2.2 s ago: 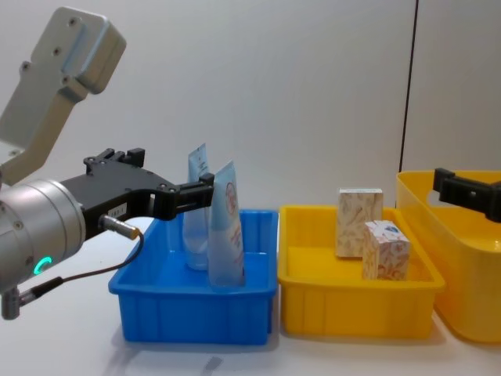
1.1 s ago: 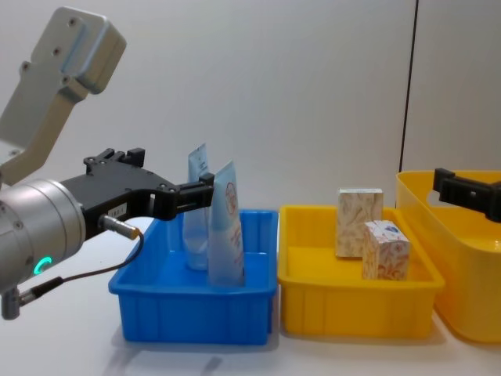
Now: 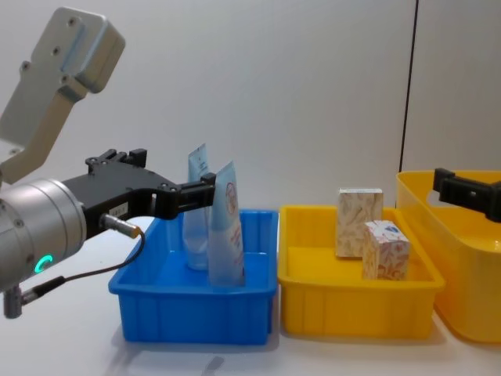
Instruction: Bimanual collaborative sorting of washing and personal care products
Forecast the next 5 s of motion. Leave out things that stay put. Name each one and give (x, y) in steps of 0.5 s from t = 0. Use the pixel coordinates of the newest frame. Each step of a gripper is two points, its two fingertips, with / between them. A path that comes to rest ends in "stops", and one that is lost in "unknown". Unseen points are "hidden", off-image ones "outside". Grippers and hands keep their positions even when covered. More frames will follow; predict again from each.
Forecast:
light blue facial cleanser tube: (225, 227) (225, 227) (225, 227) (225, 227) (225, 227) (225, 226) (225, 226) (226, 213) (234, 164) (260, 120) (290, 121)
left gripper: (210, 189)/(140, 159) (232, 201)/(166, 180) (249, 213)/(188, 199) (247, 218)/(189, 208) (250, 221)/(196, 214) (246, 222)/(208, 217) (240, 222)/(222, 219) (239, 208)/(222, 205) (247, 153)/(229, 152) (273, 108)/(254, 109) (306, 108)/(285, 109)
right gripper: (441, 181)/(499, 171) (441, 181)/(499, 171) (441, 181)/(499, 171) (441, 181)/(499, 171) (441, 181)/(499, 171) (441, 181)/(499, 171) (441, 181)/(499, 171) (441, 181)/(499, 171) (441, 181)/(499, 171) (439, 180)/(499, 170) (428, 176)/(495, 167)

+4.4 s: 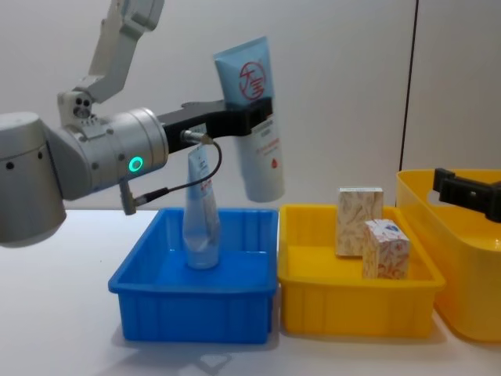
light blue facial cleanser tube: (254, 120) (284, 121) (310, 123) (314, 124) (316, 125) (316, 125) (315, 126) (313, 127) (332, 124) (407, 99) (498, 85)
left gripper: (267, 108)/(247, 109) (299, 108)/(279, 109) (326, 108)/(306, 109) (332, 109)/(311, 110) (334, 109)/(313, 110) (334, 109)/(313, 110) (337, 109)/(311, 110) (342, 108)/(308, 110) (350, 108)/(301, 109) stops
right gripper: (441, 181)/(499, 171) (430, 177)/(496, 167) (412, 175)/(483, 165) (365, 180)/(434, 166) (322, 182)/(386, 159) (296, 183)/(355, 156) (292, 181)/(340, 158) (297, 176)/(328, 161) (323, 169)/(348, 158) (395, 139)/(423, 132) (491, 124)/(499, 118)

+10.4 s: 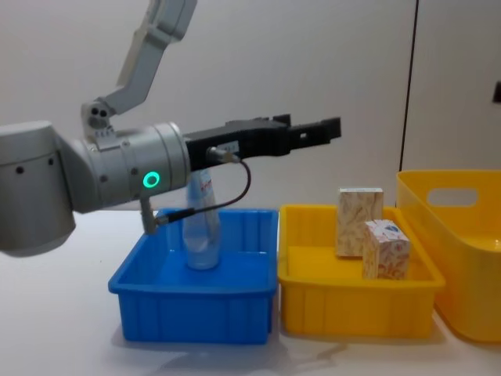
left gripper: (335, 128)/(283, 124) (303, 156)/(248, 145) (269, 176)/(210, 158) (236, 187)/(171, 162) (211, 189)/(142, 159) stops
right gripper: (498, 92)/(499, 90) (461, 146)/(499, 139) (445, 172)/(499, 163) (441, 180)/(499, 171) (438, 180)/(499, 171) (421, 184)/(490, 176) (378, 196)/(449, 188) (351, 216)/(421, 207) (348, 230)/(417, 219) (351, 242)/(416, 231) (362, 252)/(415, 243)

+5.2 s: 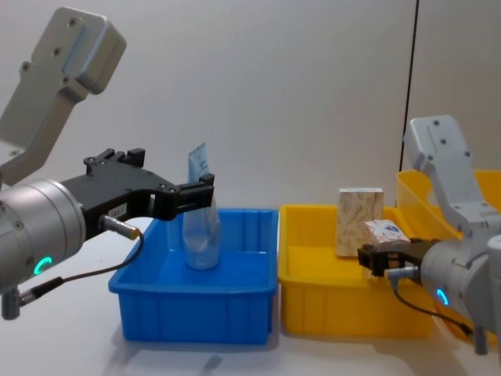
orange patterned tissue pack with blue logo: (385, 257) (386, 257) (377, 225) (393, 159) (442, 107) (480, 128) (492, 167) (493, 222) (481, 255) stops
right gripper: (366, 255)/(415, 248) (376, 257)/(408, 252) (370, 220)/(403, 216) (391, 149)/(423, 145) (441, 97)/(473, 94) (474, 119)/(499, 115) (484, 151)/(499, 147) (477, 163)/(499, 159) (465, 164)/(499, 159) (463, 141)/(499, 137) (465, 114)/(499, 111)

